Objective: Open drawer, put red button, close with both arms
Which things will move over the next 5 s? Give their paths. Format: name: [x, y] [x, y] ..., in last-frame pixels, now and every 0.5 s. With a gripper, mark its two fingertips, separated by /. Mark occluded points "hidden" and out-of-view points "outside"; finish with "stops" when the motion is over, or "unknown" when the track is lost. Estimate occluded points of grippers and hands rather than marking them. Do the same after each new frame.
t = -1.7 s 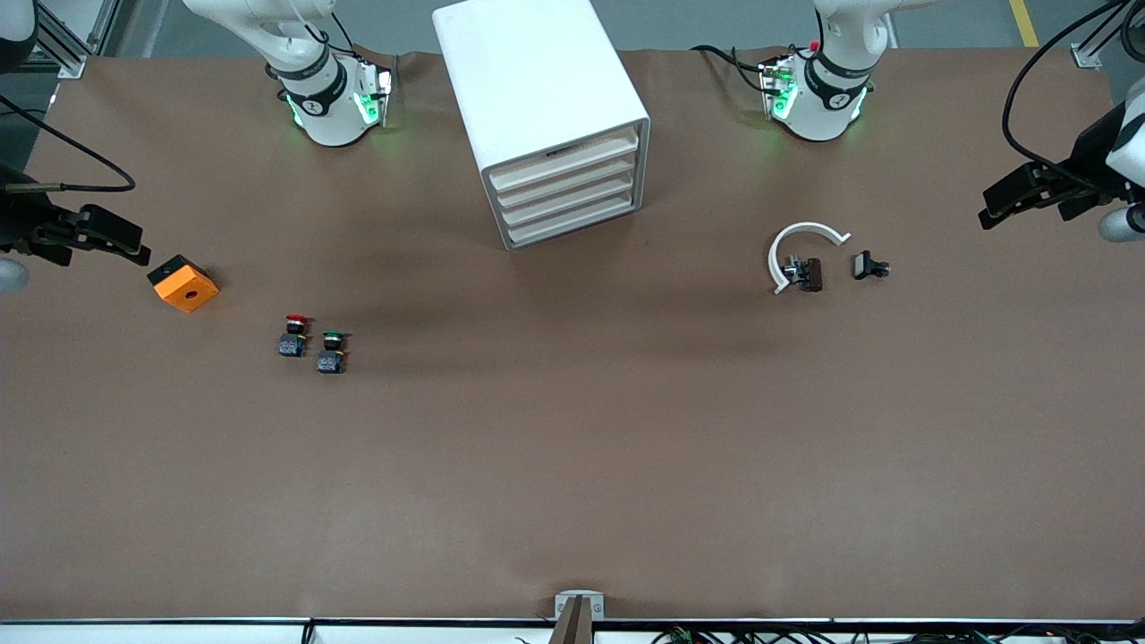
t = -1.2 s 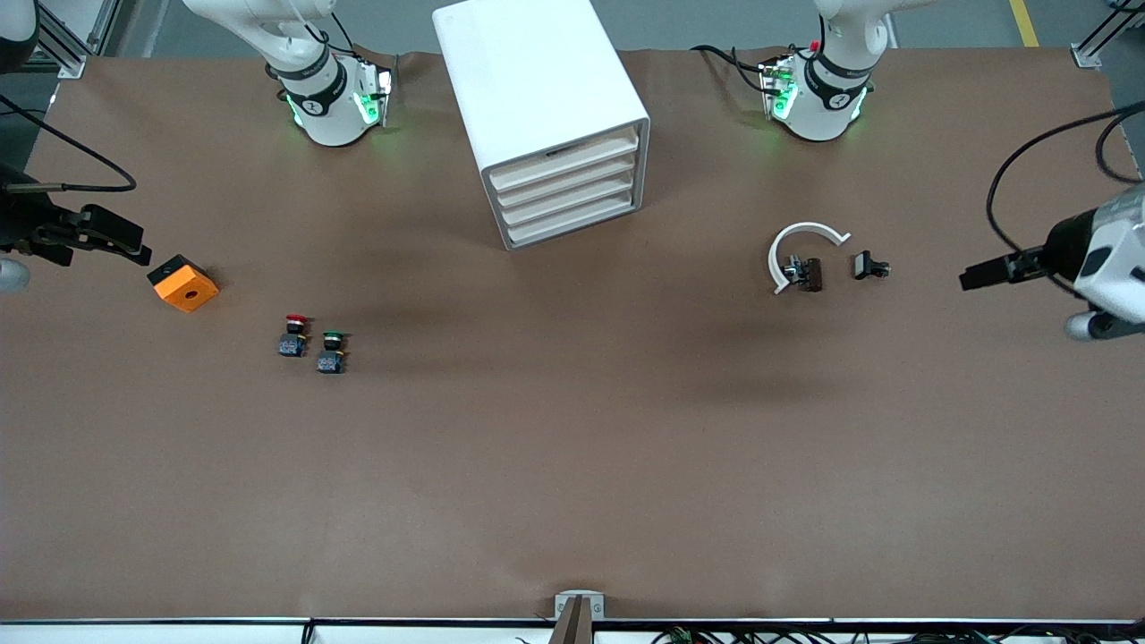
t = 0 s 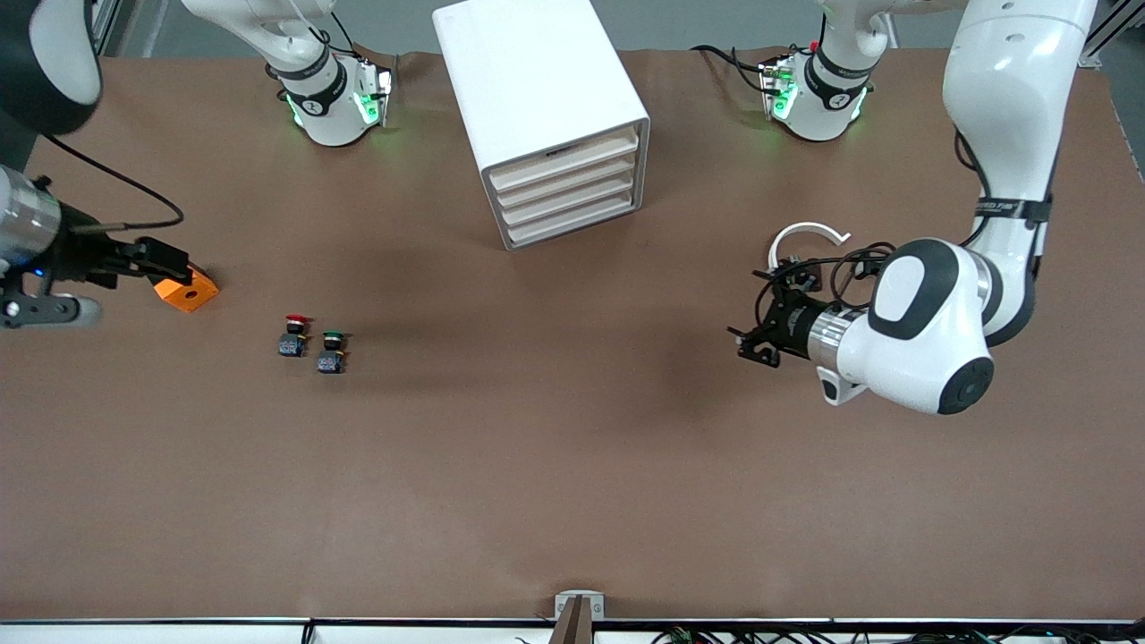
red push button: [293, 334] [293, 334] [293, 334] [293, 334] [293, 334] [293, 334] [288, 334] [275, 334] [261, 333] hidden hidden
white drawer: [551, 140] [551, 140] [551, 140] [551, 140] [551, 140] [551, 140] [556, 149] [568, 176] [580, 203] [582, 210] [583, 213]
robot's left gripper: [731, 327]/[754, 275] [672, 285]/[695, 239] [617, 251]/[630, 211] [594, 230]/[601, 196] [576, 202]/[578, 178] [569, 187]/[569, 165] [570, 178]/[570, 174] [582, 202]/[582, 198] [599, 236]/[599, 232] [608, 266]/[607, 248] [656, 317]/[659, 276]
robot's right gripper: [118, 281]/[187, 279] [173, 334]/[233, 333] [203, 337]/[256, 339] [228, 340]/[277, 347] [254, 336]/[299, 343] [269, 341]/[312, 347] [284, 348]/[305, 350] [273, 359]/[293, 362] [249, 350]/[273, 354] [302, 300]/[328, 310] [463, 218]/[483, 235]

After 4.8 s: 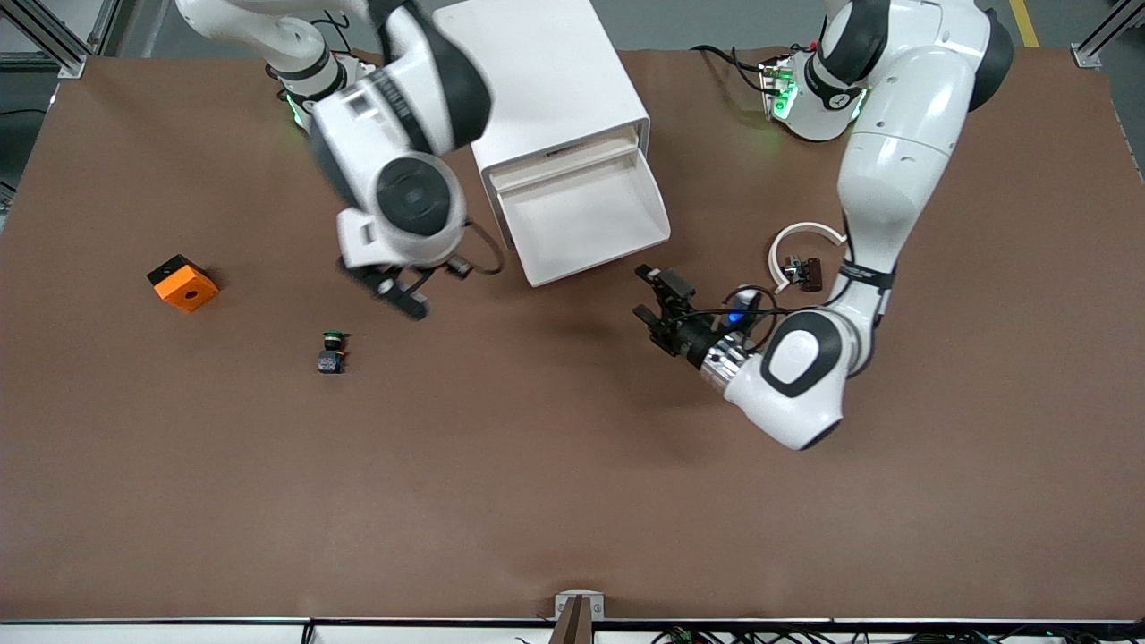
red push button: hidden [533, 227] [576, 222] hidden hidden hidden [580, 229] stops
robot's left gripper: [636, 306]/[637, 269] [721, 324]/[730, 272] [826, 342]/[845, 287] [833, 369]/[873, 324] [880, 372]/[937, 346] [856, 377]/[914, 359] [801, 367]/[857, 355] [716, 355]/[769, 347] [664, 328]/[713, 319] [620, 304]/[667, 293] [598, 278]/[644, 267]
robot's right gripper: [416, 244]/[438, 259] [512, 215]/[528, 235] [557, 222]/[569, 244] [559, 226]/[571, 247] [565, 225]/[577, 245] [561, 217]/[581, 253] [563, 214]/[589, 261] [502, 208]/[536, 257] [364, 225]/[411, 265] [252, 258]/[305, 281] [172, 278]/[230, 289]

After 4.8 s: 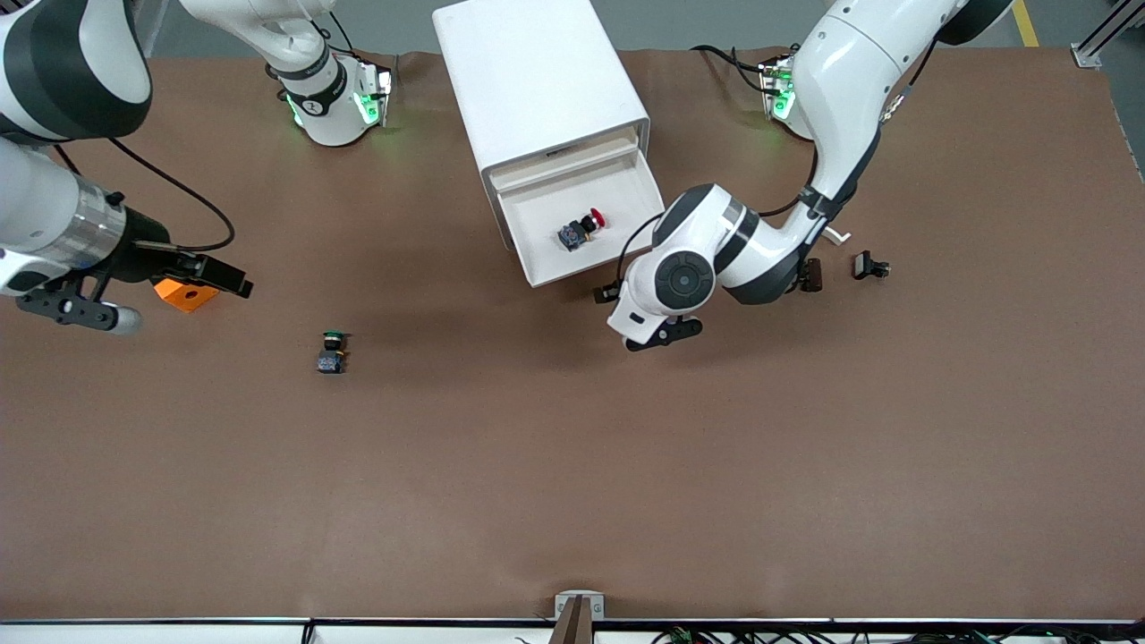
red push button: [580, 229] [571, 210] [562, 188] hidden hidden hidden hidden hidden hidden hidden hidden
white drawer: [583, 213] [573, 192] [558, 156] [551, 140] stops
robot's left gripper: [607, 290]/[653, 278] [580, 252]/[626, 241] [565, 215]/[611, 206] [560, 197]/[605, 189] [565, 210]/[610, 200] [635, 301]/[680, 281] [776, 330]/[826, 299] [920, 347]/[980, 312] [1031, 285]/[1101, 258] [1018, 210]/[1090, 192] [1000, 200]/[1073, 191]
robot's right gripper: [191, 278]/[247, 290] [141, 271]/[205, 280] [78, 264]/[146, 274] [54, 255]/[124, 266] [28, 242]/[101, 254] [35, 242]/[107, 254] [35, 242]/[108, 253] [37, 238]/[109, 250] stops

